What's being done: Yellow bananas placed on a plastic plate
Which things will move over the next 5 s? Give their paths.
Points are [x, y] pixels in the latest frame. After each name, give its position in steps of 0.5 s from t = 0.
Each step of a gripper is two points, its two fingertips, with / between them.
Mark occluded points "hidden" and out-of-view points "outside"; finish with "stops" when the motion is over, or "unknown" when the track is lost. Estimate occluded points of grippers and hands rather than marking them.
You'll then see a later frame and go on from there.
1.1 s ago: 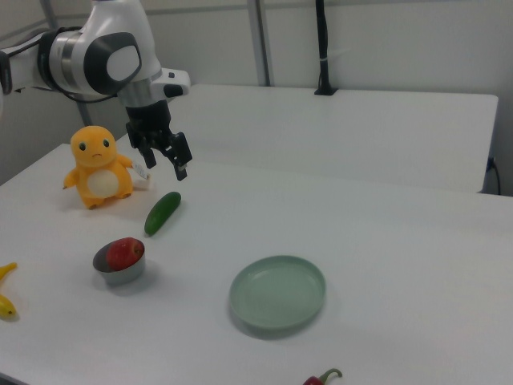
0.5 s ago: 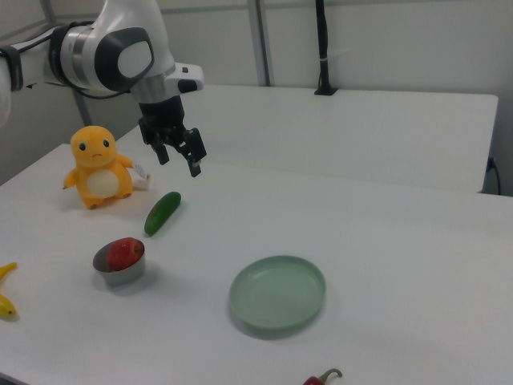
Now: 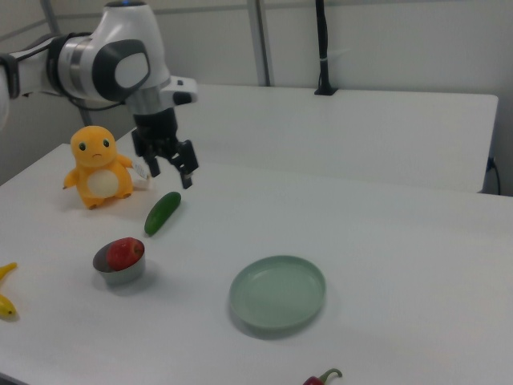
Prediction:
yellow banana: [4, 292] [4, 292] [4, 292] [4, 292] [4, 292] [4, 292] [10, 274] [21, 245] [64, 226] [158, 222] [214, 236]
gripper: [188, 187]/[158, 177] [110, 190]/[76, 186] [26, 210]/outside [1, 239]/outside [2, 273]/outside [5, 287]/outside outside [2, 281]/outside [59, 224]/[48, 227] [171, 219]/[161, 218] [218, 249]/[209, 247]

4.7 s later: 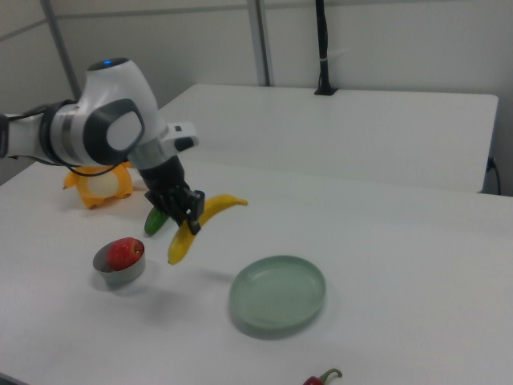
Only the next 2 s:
yellow banana: [198, 221] [226, 248] [254, 274] [266, 280] [269, 281]
gripper: [197, 232]/[187, 230] [236, 264]/[227, 261] [250, 272]/[231, 265] [252, 247]/[222, 236] [185, 186]/[155, 175]

